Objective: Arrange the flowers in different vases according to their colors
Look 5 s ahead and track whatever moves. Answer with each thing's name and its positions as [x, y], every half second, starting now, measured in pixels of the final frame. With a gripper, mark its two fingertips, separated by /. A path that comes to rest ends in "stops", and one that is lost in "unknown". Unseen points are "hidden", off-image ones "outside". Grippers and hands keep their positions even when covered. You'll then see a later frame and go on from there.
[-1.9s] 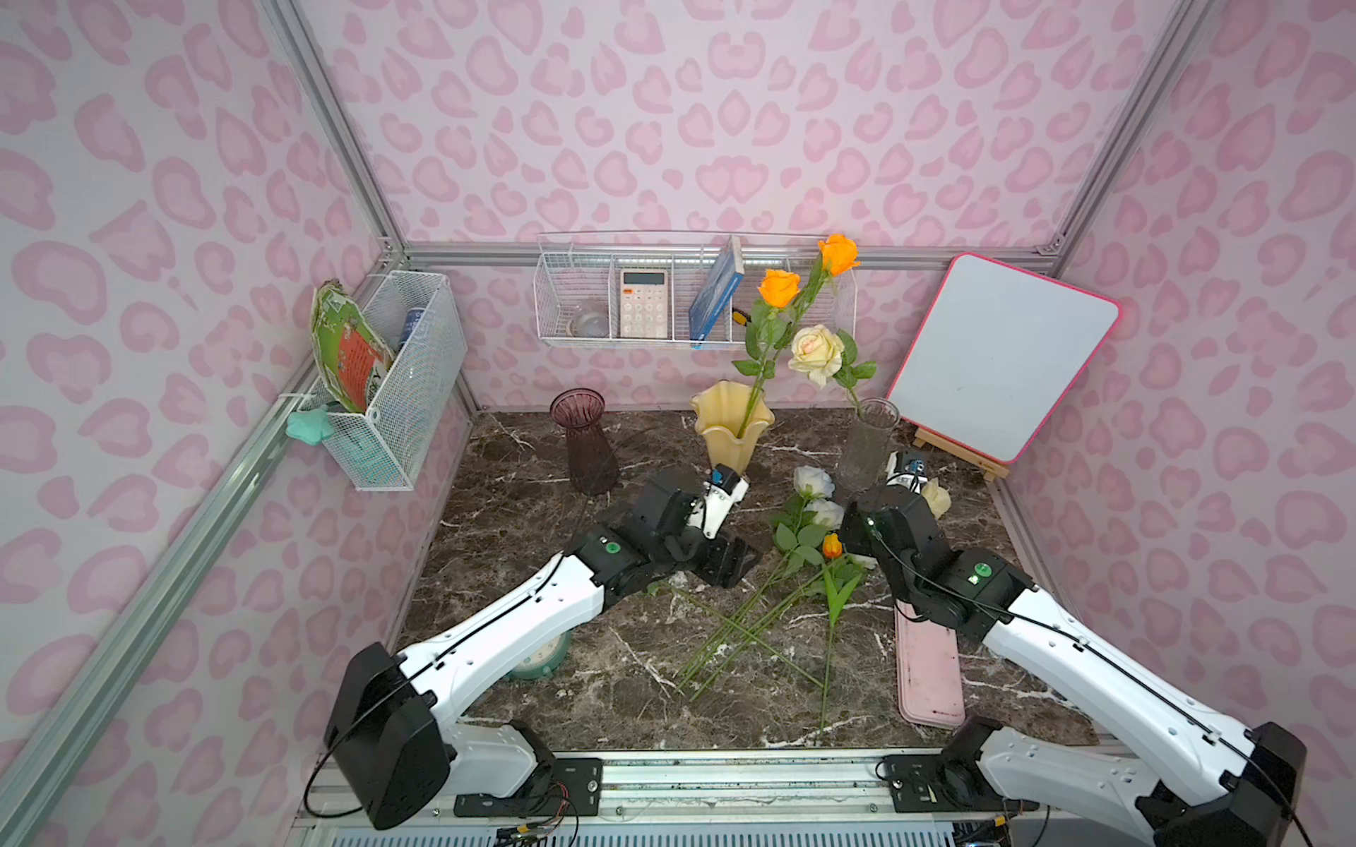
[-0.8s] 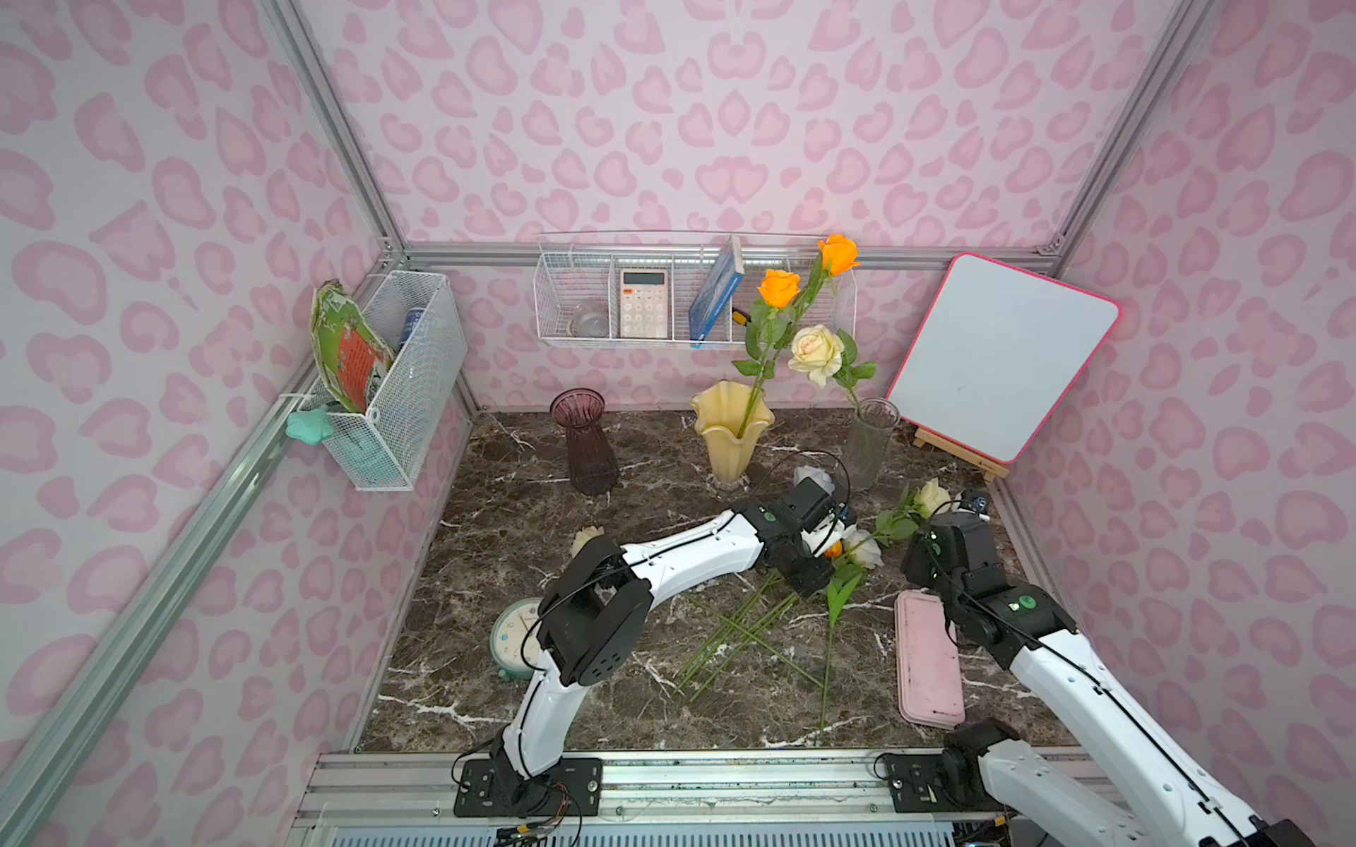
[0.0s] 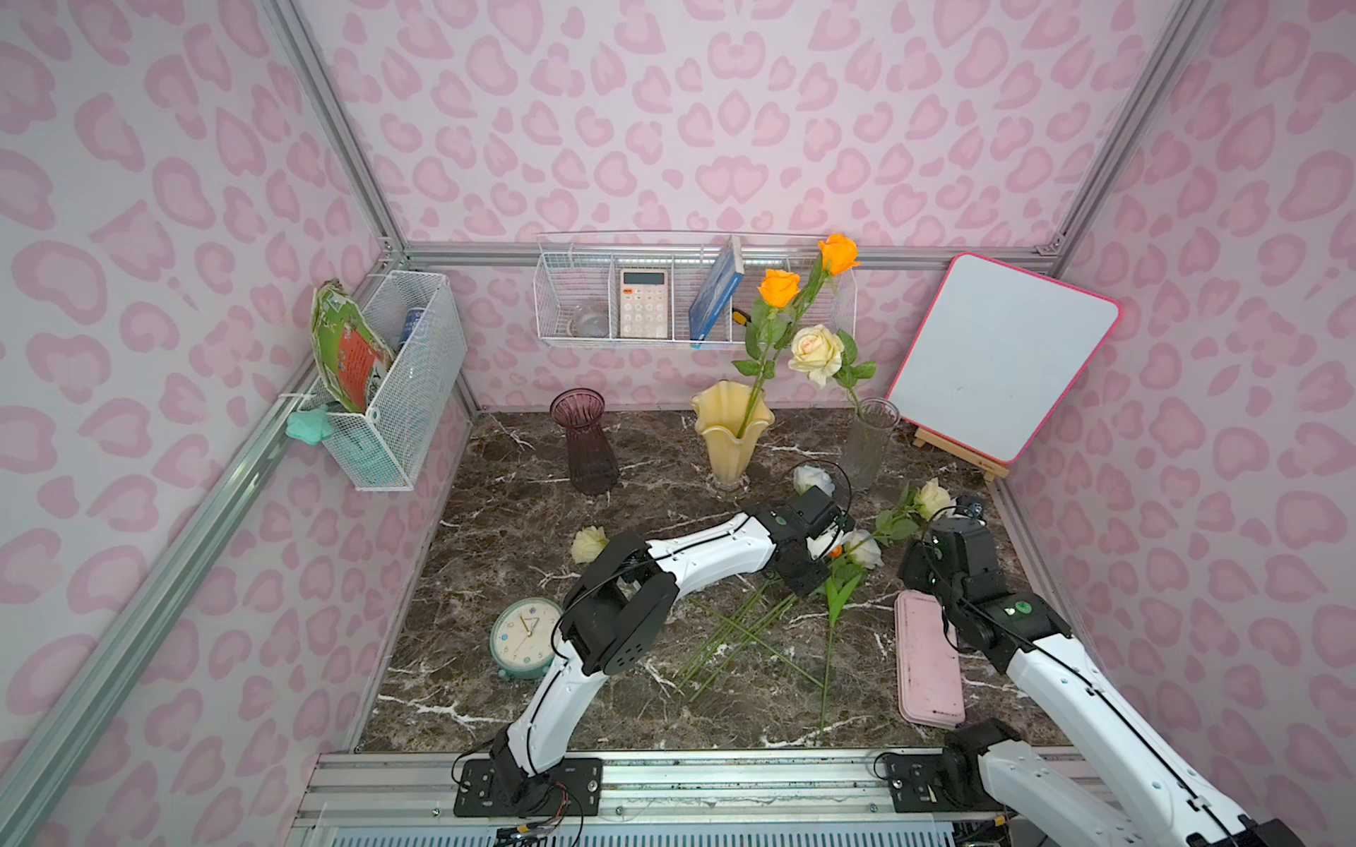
cream rose: [843, 555] [843, 555] [854, 504] [900, 293] [917, 186] [902, 216] [891, 250] [895, 280] [908, 260] [894, 315] [862, 402]
left gripper: [826, 570]/[807, 591] [820, 576]/[814, 582] [818, 546]/[811, 553] [828, 426]/[823, 436] [873, 318]/[869, 326] [876, 321]/[872, 330] [877, 336]/[873, 345] [877, 354]/[873, 363] [889, 343]/[885, 351] [879, 366]/[886, 371] [864, 402]/[907, 398]
right gripper: [898, 572]/[917, 551] [896, 572]/[915, 551] [901, 563]/[920, 542] [896, 563]/[912, 538] [888, 567]/[903, 538] [881, 571]/[894, 540] [877, 574]/[889, 542] stops

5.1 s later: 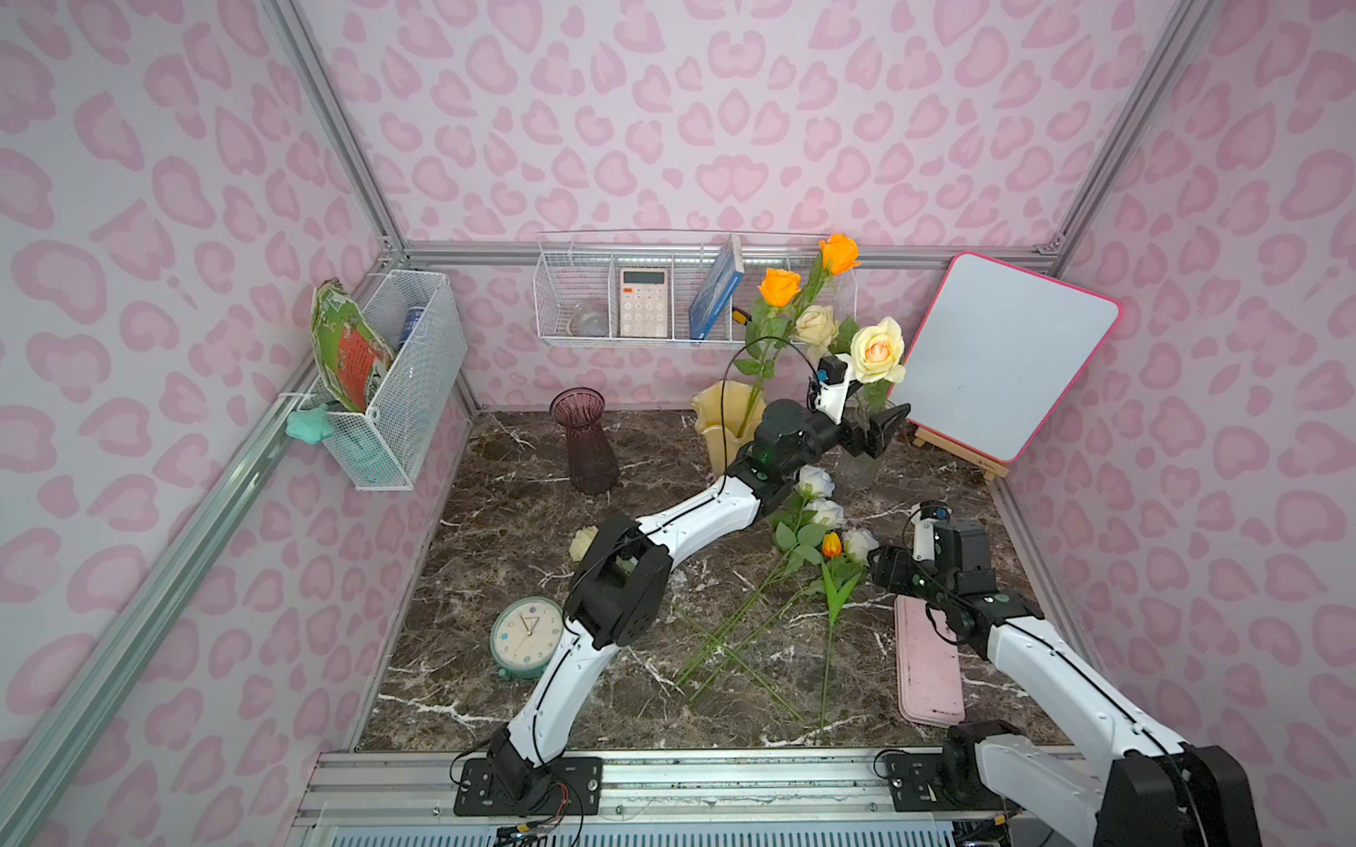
cream rose: [871, 398] [854, 393] [839, 388] stops
orange tulip: [831, 614] [831, 614] [829, 613] [803, 568] [762, 413] [752, 338] [744, 327] [730, 390] [727, 403] [710, 407] [708, 409]
left gripper: [869, 411]/[909, 407] [812, 482]/[831, 500] [755, 551]/[755, 589] [717, 578]/[711, 618] [711, 585]/[704, 626] [719, 589]/[712, 627] [722, 586]/[715, 624] [712, 582]/[701, 621] [709, 603]/[680, 637] [711, 620]/[670, 647] [702, 614]/[665, 639]
right gripper: [867, 580]/[877, 548] [840, 610]/[850, 580] [815, 635]/[823, 609] [798, 585]/[806, 582] [759, 472]/[768, 472] [747, 409]/[756, 409] [736, 388]/[745, 388] [727, 422]/[741, 420] [739, 455]/[768, 447] [787, 548]/[811, 532] [815, 586]/[834, 562]

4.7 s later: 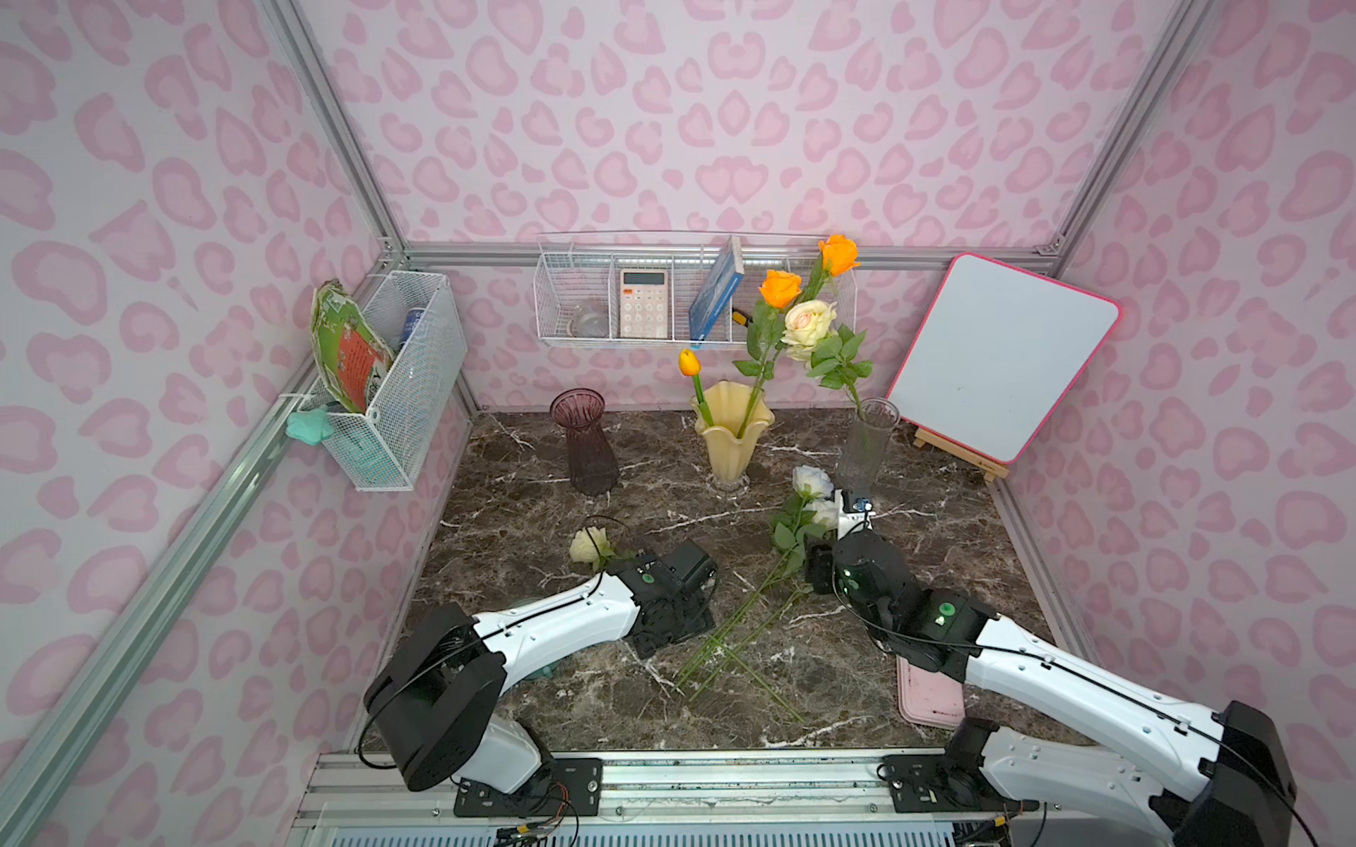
cream rose: [678, 616] [678, 616] [678, 616] [687, 592] [714, 469] [810, 331] [929, 279] [911, 267] [897, 305] [895, 364] [862, 390]
left gripper: [706, 618]/[665, 646] [700, 611]/[665, 635] [691, 611]/[670, 625] [694, 590]/[685, 596] [720, 510]/[710, 513] [792, 421]/[789, 425] [880, 371]/[889, 377] [881, 361]/[889, 365] [876, 384]/[884, 388] [861, 408]/[882, 406] [804, 455]/[818, 479]
right gripper: [807, 576]/[828, 555] [821, 593]/[838, 567] [831, 603]/[846, 576] [839, 610]/[853, 582] [841, 620]/[853, 592] [834, 626]/[844, 598] [825, 624]/[833, 594] [821, 622]/[829, 592] stops

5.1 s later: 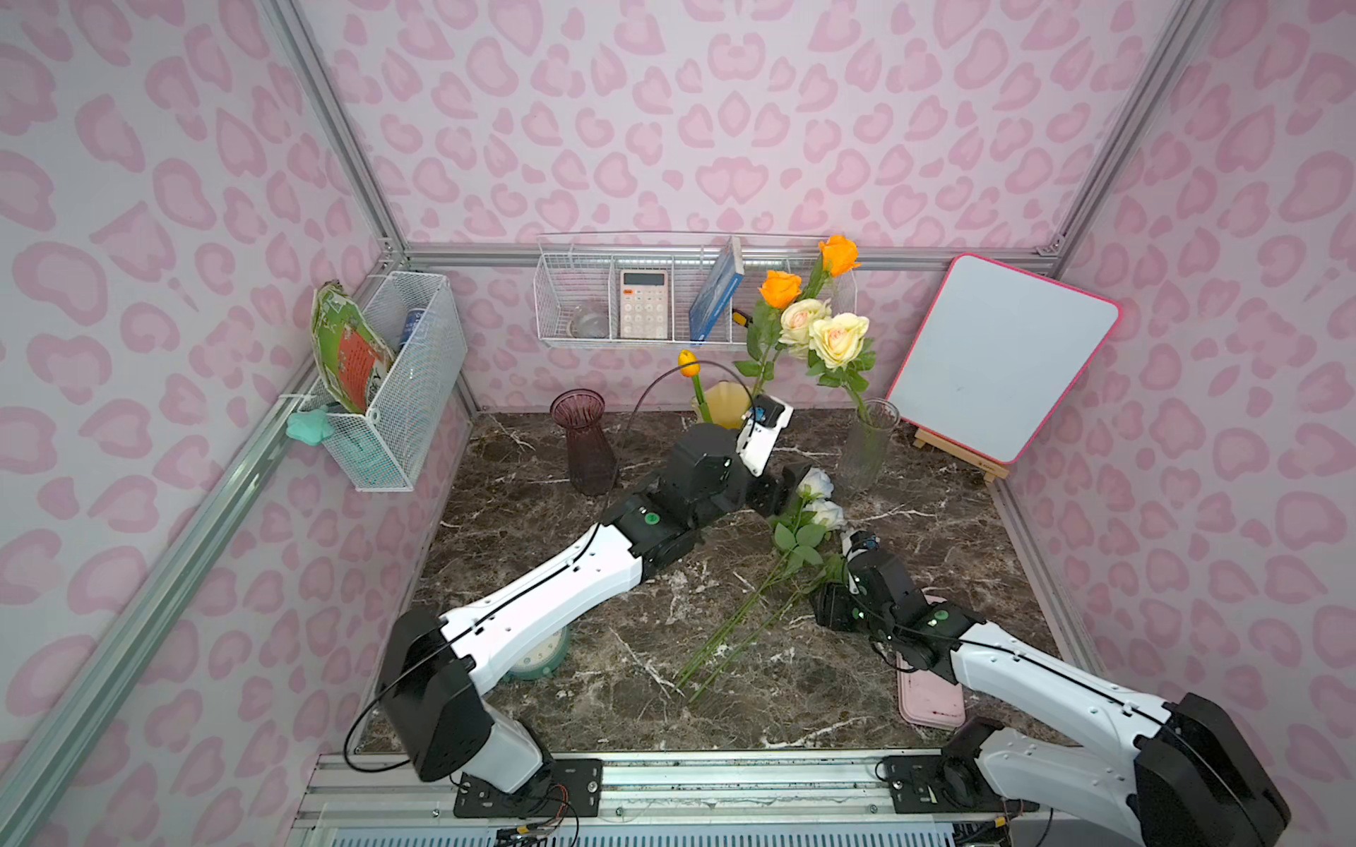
pale blue rose: [771, 572] [771, 572] [771, 572] [771, 572] [767, 569] [766, 558] [754, 534] [681, 402] [627, 326] [595, 312] [564, 298]
left gripper: [788, 468]/[797, 502] [769, 559]/[746, 587] [773, 582]/[748, 604] [773, 582]/[748, 602] [766, 583]/[752, 594] [760, 579]/[751, 585] [744, 567]/[735, 574] [669, 501]/[661, 503] [622, 449]/[614, 449] [607, 413]/[598, 413] [591, 377]/[583, 377]
right gripper: [814, 620]/[822, 591] [807, 623]/[816, 593] [809, 623]/[817, 593] [811, 626]/[819, 596] [811, 627]/[820, 597] [809, 624]/[817, 594] [805, 620]/[814, 591] [794, 614]/[801, 582] [787, 612]/[793, 580] [785, 617]/[791, 585] [782, 622]/[789, 590]

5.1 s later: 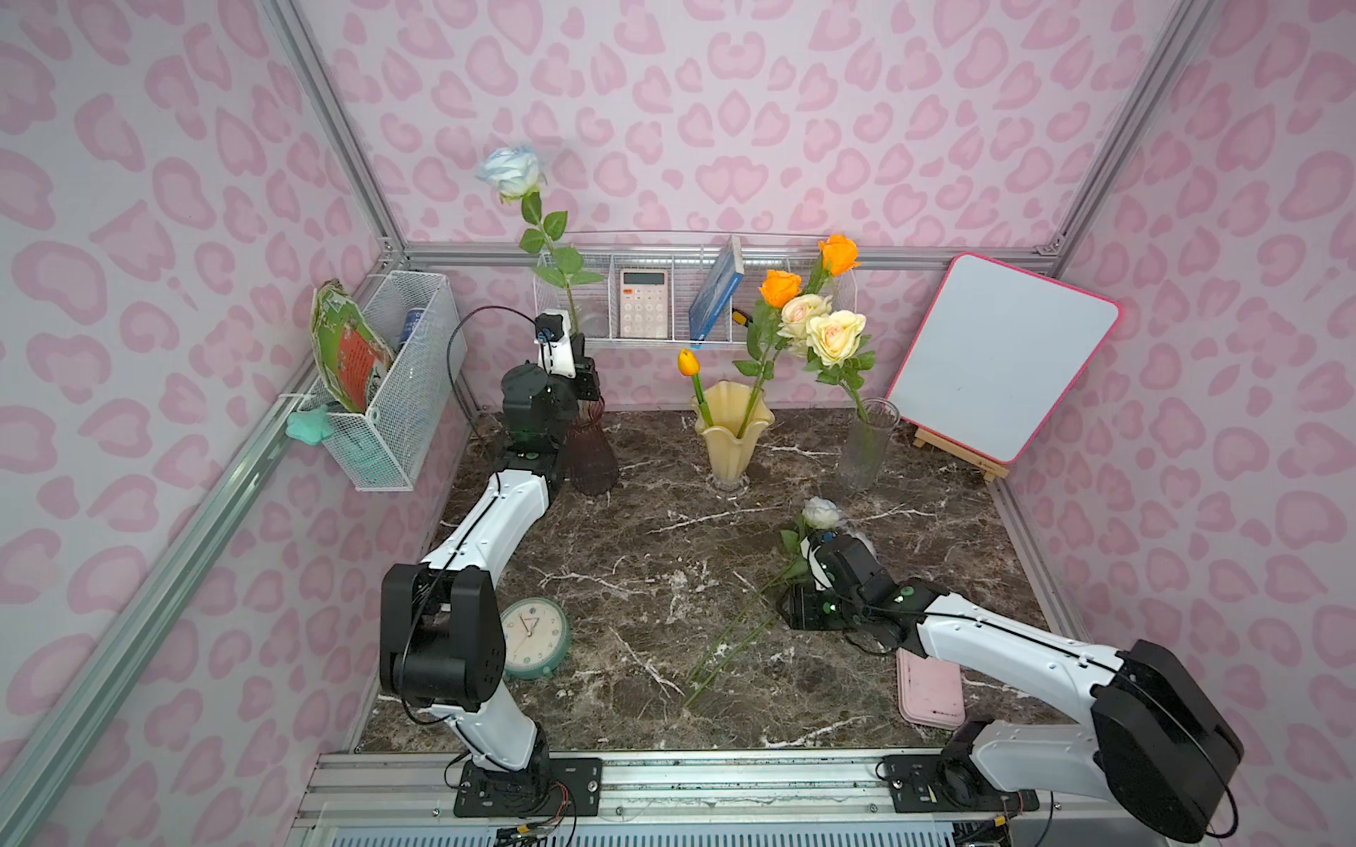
pale blue rose: [559, 296] [572, 328] [602, 356] stops
pale blue rose: [784, 608] [784, 608] [775, 601] [773, 597] [771, 595] [771, 595] [771, 595] [773, 588] [777, 572] [781, 555] [719, 457]
left gripper: [589, 373]/[581, 373] [595, 394]/[587, 394] [604, 373]/[578, 381] [648, 414]/[618, 427] [711, 492]/[683, 512] [771, 580]/[747, 604] [781, 600]/[754, 622] [779, 603]/[758, 618] [772, 590]/[756, 602] [765, 577]/[755, 587] [689, 532]/[680, 537]
right gripper: [782, 623]/[788, 591] [816, 652]/[820, 620] [775, 618]/[778, 589] [778, 621]/[782, 591] [806, 624]/[812, 595] [848, 627]/[856, 597] [854, 627]/[863, 595] [856, 625]/[864, 593] [855, 620]/[863, 588] [854, 615]/[862, 584] [832, 611]/[839, 579]

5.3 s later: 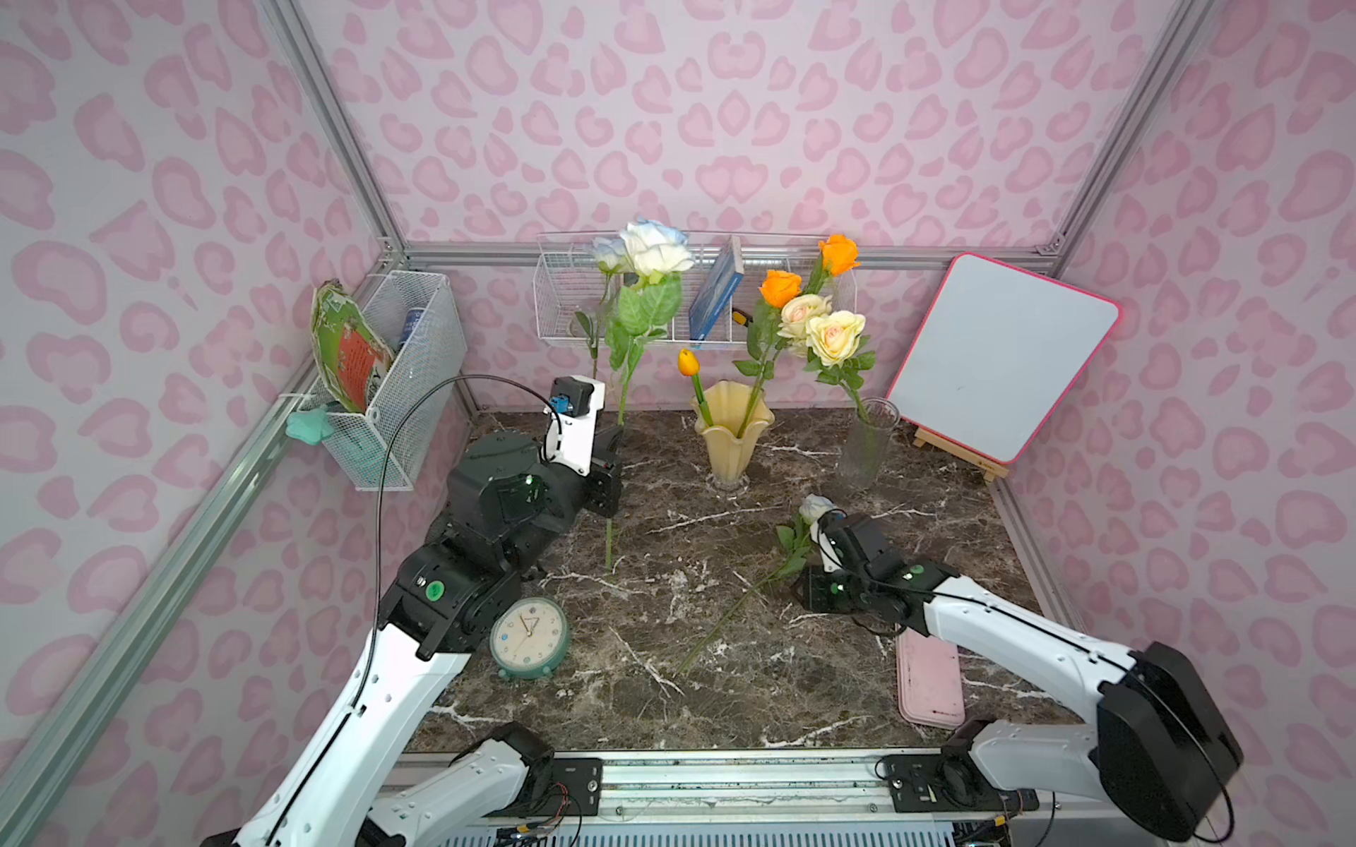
pale blue rose: [631, 371] [574, 301] [572, 292] [583, 301] [586, 310] [587, 307] [578, 274] [579, 316] [590, 368] stops
left gripper: [619, 479]/[610, 479] [581, 394]/[572, 394] [576, 381]/[568, 381] [585, 381]/[576, 381] [588, 379]/[580, 379] [589, 371]/[581, 371] [580, 351]/[572, 351] [580, 377]/[571, 377] [583, 386]/[573, 397] [570, 355]/[568, 402] [570, 352]/[568, 402]
right gripper: [799, 606]/[803, 574] [748, 595]/[756, 565] [742, 591]/[756, 567] [748, 582]/[759, 576] [748, 580]/[757, 576] [747, 579]/[758, 577] [742, 585]/[763, 584] [735, 601]/[764, 601] [730, 614]/[761, 616] [746, 618]/[761, 617] [752, 623]/[761, 620]

